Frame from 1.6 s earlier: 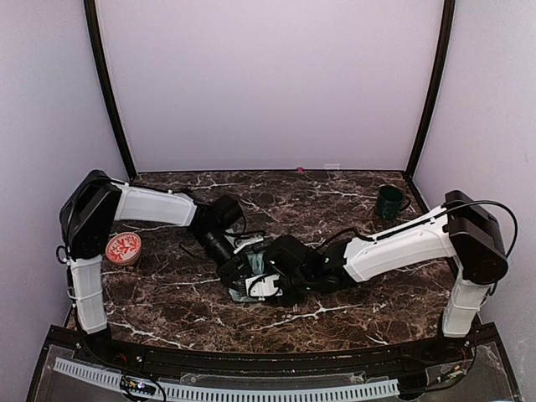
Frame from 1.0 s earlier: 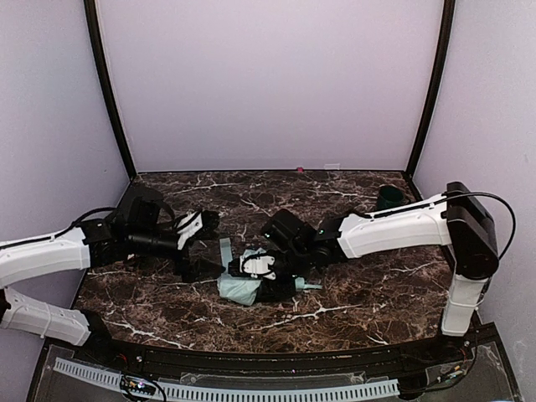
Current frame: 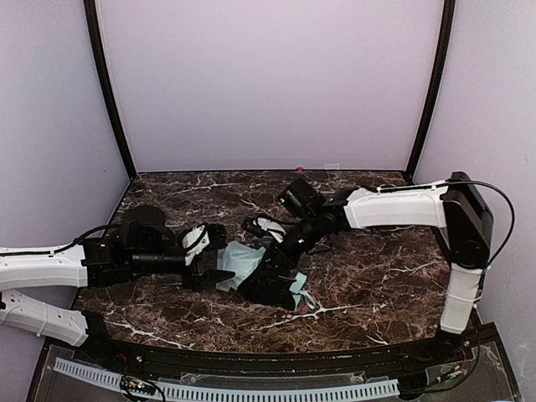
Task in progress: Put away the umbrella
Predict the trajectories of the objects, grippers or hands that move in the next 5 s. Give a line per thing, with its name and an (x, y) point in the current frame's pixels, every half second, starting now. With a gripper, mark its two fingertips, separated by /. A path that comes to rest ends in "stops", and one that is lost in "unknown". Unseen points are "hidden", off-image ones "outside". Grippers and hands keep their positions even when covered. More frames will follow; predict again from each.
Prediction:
mint green and black folding umbrella: (263, 276) (267, 239) (270, 209) (270, 209) (270, 209) (279, 207) (292, 204) (292, 233) (290, 252) (289, 245) (287, 259)
robot's left gripper: (226, 245)/(233, 273) (214, 233)/(220, 261) (218, 242)/(226, 271) (219, 242)/(228, 271) (227, 259)/(228, 261) (258, 288)/(258, 289) (262, 300)/(262, 300) (249, 285)/(249, 285) (259, 256)/(259, 257) (263, 239)/(263, 239) (262, 248)/(262, 248)
robot's right gripper: (259, 273)/(262, 268) (271, 227)/(273, 220) (271, 210)/(272, 201) (271, 211)/(272, 203) (271, 207)/(271, 198) (280, 183)/(284, 176) (295, 192)/(297, 186) (289, 234)/(285, 225) (288, 253)/(286, 243) (283, 280)/(280, 268) (278, 308)/(274, 297)

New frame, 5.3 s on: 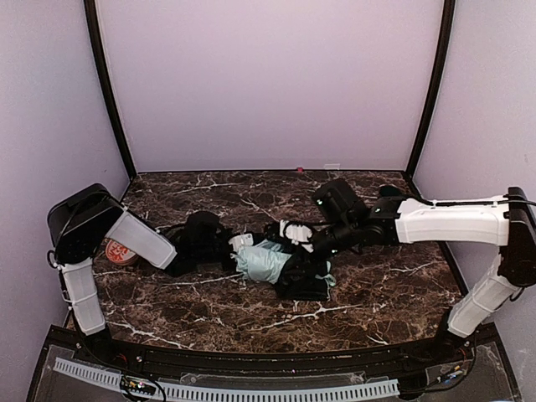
mint green and black folding umbrella: (286, 267) (279, 258) (275, 272) (279, 278) stops
robot's left gripper: (256, 248)/(256, 248) (243, 266)/(243, 266) (230, 290)/(230, 290) (233, 276)/(233, 276) (256, 274)/(256, 274) (264, 260)/(264, 260) (262, 262)/(262, 262) (263, 258)/(263, 258) (261, 260)/(261, 260) (264, 269)/(264, 270) (312, 303)/(304, 327)
robot's right gripper: (280, 271)/(280, 261) (284, 241)/(287, 239) (283, 252)/(286, 252) (293, 260)/(298, 260) (292, 251)/(302, 250) (302, 236)/(314, 231) (316, 198)/(328, 197) (278, 231)/(291, 239) (258, 234)/(271, 245) (259, 229)/(259, 229) (267, 213)/(267, 213)

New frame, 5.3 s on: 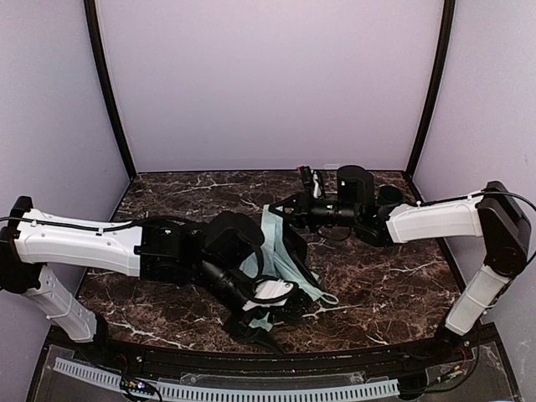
mint green and black folding umbrella: (278, 271) (276, 273) (276, 273) (276, 272) (274, 272) (272, 271) (271, 271) (252, 274) (238, 281) (252, 288) (260, 288)
robot's left gripper: (297, 325)/(282, 352) (251, 229)/(256, 254) (269, 239)/(270, 249) (275, 247)/(275, 247) (258, 232)/(258, 232) (255, 234)/(255, 234) (253, 231)/(253, 231) (253, 237)/(253, 237) (251, 242)/(251, 242) (297, 227)/(297, 227) (294, 278)/(294, 278)
robot's right gripper: (270, 209)/(270, 209) (270, 205)/(270, 205) (269, 205)/(269, 205) (268, 210)/(271, 213) (303, 236)/(315, 234) (300, 294)/(314, 288) (305, 291)/(321, 283) (275, 281)/(275, 281) (260, 271)/(260, 271) (277, 264)/(277, 264) (293, 275)/(293, 275)

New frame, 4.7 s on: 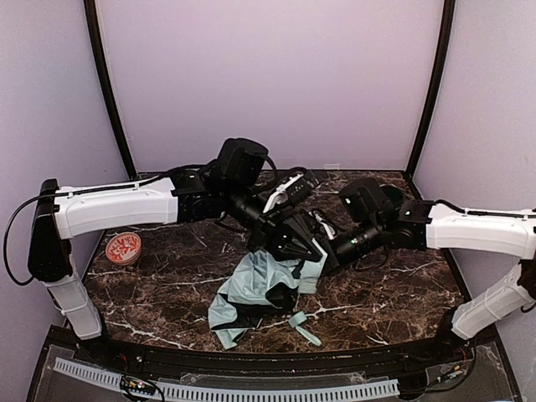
mint green and black folding umbrella: (260, 291) (260, 286) (256, 290) (254, 286) (261, 274) (281, 242) (289, 212) (291, 229) (290, 267) stops
robot's left gripper: (319, 255)/(319, 255) (254, 301)/(254, 302) (238, 311)/(238, 311) (241, 299)/(241, 299) (239, 287)/(239, 287) (243, 285)/(243, 285) (259, 264)/(259, 264) (264, 253)/(263, 253) (266, 235)/(266, 235) (265, 237)/(265, 237) (263, 240)/(263, 241)
robot's right gripper: (295, 275)/(295, 275) (294, 276)/(294, 276) (299, 268)/(311, 266) (272, 291)/(292, 275) (283, 283)/(289, 278) (310, 233)/(316, 230) (303, 231)/(306, 227) (321, 217)/(323, 214) (312, 263)/(317, 260) (321, 225)/(337, 218) (287, 276)/(291, 274)

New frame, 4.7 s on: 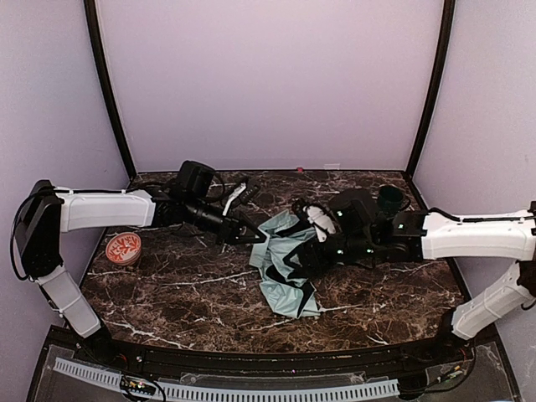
mint green and black folding umbrella: (290, 262) (290, 264) (291, 265) (288, 267) (283, 269) (284, 267) (284, 267) (283, 268) (283, 268) (273, 274) (280, 277)
robot's left gripper: (264, 239)/(264, 239) (262, 241)/(262, 241) (261, 241)/(261, 241) (260, 242)/(260, 242) (259, 240)/(259, 240) (259, 241)/(259, 241) (252, 236)/(252, 237) (244, 232)/(244, 232) stops
robot's right gripper: (286, 259)/(303, 247) (294, 264)/(294, 264) (268, 282)/(294, 264) (265, 278)/(265, 278) (309, 243)/(309, 243) (309, 252)/(317, 250) (300, 231)/(315, 227) (235, 279)/(250, 270) (252, 283)/(266, 275) (248, 262)/(248, 261) (288, 269)/(289, 269)

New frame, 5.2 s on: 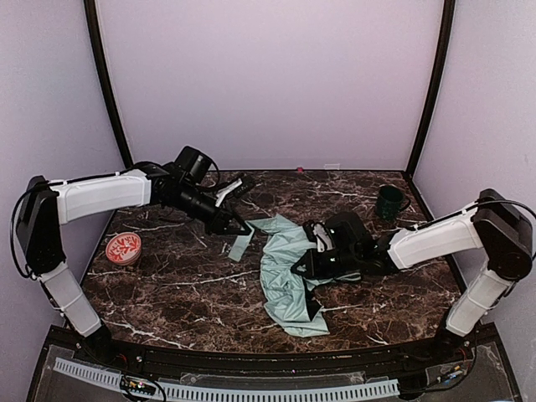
mint green and black folding umbrella: (292, 276) (295, 276) (296, 275) (292, 275) (287, 276) (297, 243) (307, 215) (296, 238) (284, 261) (272, 283) (269, 282)
robot's left gripper: (250, 233)/(250, 233) (264, 289)/(264, 289) (270, 276)/(270, 276) (268, 272)/(268, 272) (265, 284)/(265, 284) (262, 295)/(262, 295) (277, 260)/(277, 260) (283, 244)/(283, 244) (280, 221)/(280, 221) (261, 261)/(261, 261) (258, 242)/(258, 245)
robot's right gripper: (293, 269)/(293, 269) (281, 258)/(290, 259) (290, 204)/(304, 181) (305, 270)/(305, 244) (296, 267)/(296, 262) (308, 212)/(310, 207) (322, 235)/(322, 229) (305, 290)/(303, 283) (292, 278)/(290, 270) (286, 318)/(285, 312) (281, 320)/(280, 314)

